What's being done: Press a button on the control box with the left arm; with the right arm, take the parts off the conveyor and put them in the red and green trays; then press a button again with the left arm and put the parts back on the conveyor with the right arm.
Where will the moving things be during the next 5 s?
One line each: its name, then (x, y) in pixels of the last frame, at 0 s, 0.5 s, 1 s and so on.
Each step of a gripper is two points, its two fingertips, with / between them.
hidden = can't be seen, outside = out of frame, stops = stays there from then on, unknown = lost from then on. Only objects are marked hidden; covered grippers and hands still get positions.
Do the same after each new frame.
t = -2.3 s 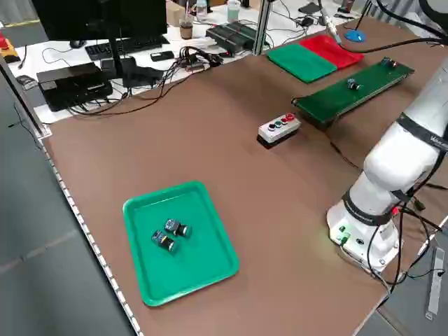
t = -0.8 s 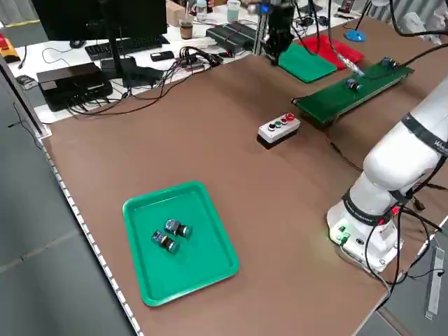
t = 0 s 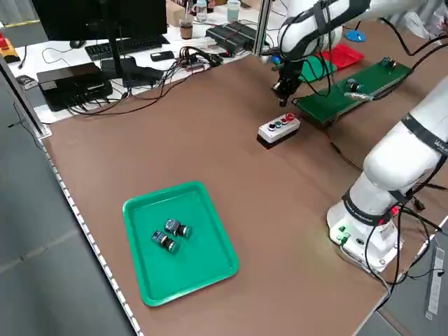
left gripper: (281, 106)/(284, 106) (282, 111)/(285, 111) (284, 115)/(286, 116) (284, 119)/(287, 119) (284, 121)/(287, 121) (284, 121)/(287, 121) (278, 97)/(281, 97) (272, 73)/(275, 74) (251, 33)/(266, 29) (240, 9)/(263, 2) (242, 7)/(266, 1)

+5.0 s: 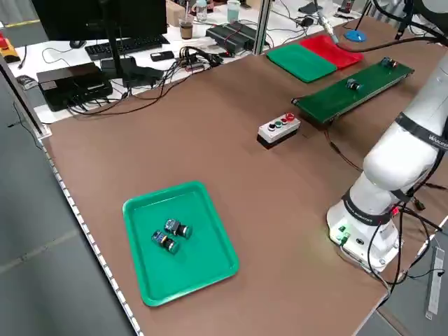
red-capped push-button part: (389, 63) (389, 63) (389, 63) (389, 63) (389, 63) (386, 58) (380, 54) (359, 49) (347, 47) (345, 50) (343, 52)
right gripper: (395, 39)/(398, 40) (386, 54)/(389, 53) (385, 59)/(388, 58) (385, 62)/(388, 60) (386, 64)/(389, 62) (383, 60)/(386, 57) (377, 55)/(380, 52) (356, 50)/(360, 48) (343, 48)/(347, 46) (341, 51)/(345, 48) (340, 53)/(344, 51)

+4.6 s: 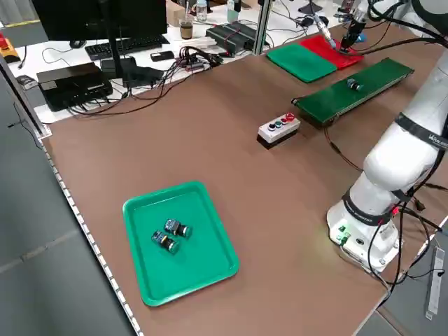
right gripper: (341, 51)/(345, 49) (340, 54)/(344, 52) (338, 57)/(343, 54) (346, 42)/(352, 40) (356, 23)/(364, 21) (362, 23)/(371, 21) (366, 35)/(376, 34) (366, 48)/(378, 47) (358, 63)/(369, 63) (349, 78)/(361, 80) (348, 80)/(359, 83)

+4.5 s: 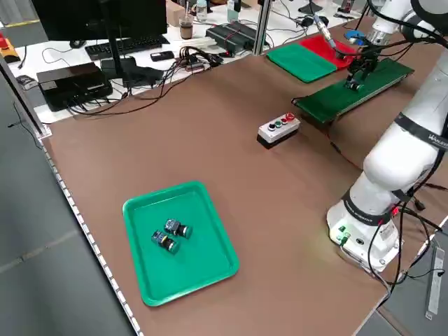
green-capped push-button part: (354, 85) (354, 85) (354, 85) (354, 85) (351, 77) (349, 68) (344, 60) (330, 54) (322, 54) (319, 60) (317, 65)
right gripper: (349, 78)/(361, 80) (348, 80)/(359, 83) (348, 83)/(357, 85) (348, 85)/(355, 88) (346, 76)/(352, 80) (343, 68)/(350, 71) (339, 60)/(345, 63) (324, 53)/(330, 57) (316, 54)/(322, 57) (314, 60)/(319, 63) (312, 64)/(318, 67)

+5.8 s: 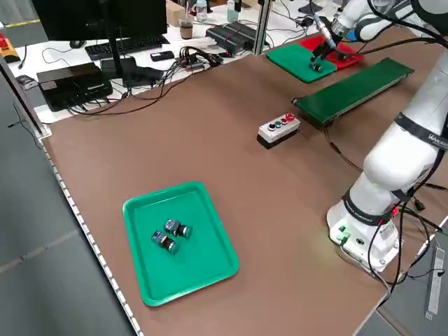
left gripper: (238, 11)/(261, 5) (246, 10)/(268, 5) (255, 14)/(273, 10) (264, 38)/(271, 38) (270, 62)/(273, 63) (274, 86)/(277, 86) (278, 109)/(281, 109) (279, 120)/(282, 120) (278, 123)/(281, 123) (278, 124)/(281, 124) (276, 120)/(279, 120)

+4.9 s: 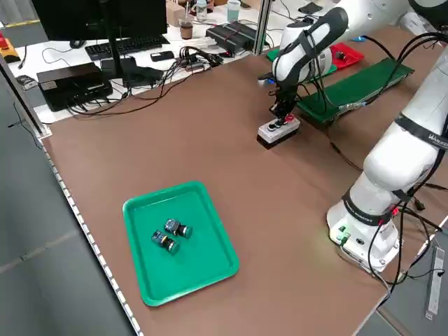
left gripper: (278, 125)/(281, 125) (269, 102)/(274, 101) (260, 79)/(267, 77) (253, 53)/(265, 49) (248, 21)/(269, 15) (247, 12)/(272, 6) stops
right gripper: outside outside outside outside outside outside outside outside (310, 53)/(319, 53) (308, 61)/(316, 62) (310, 66)/(316, 68)

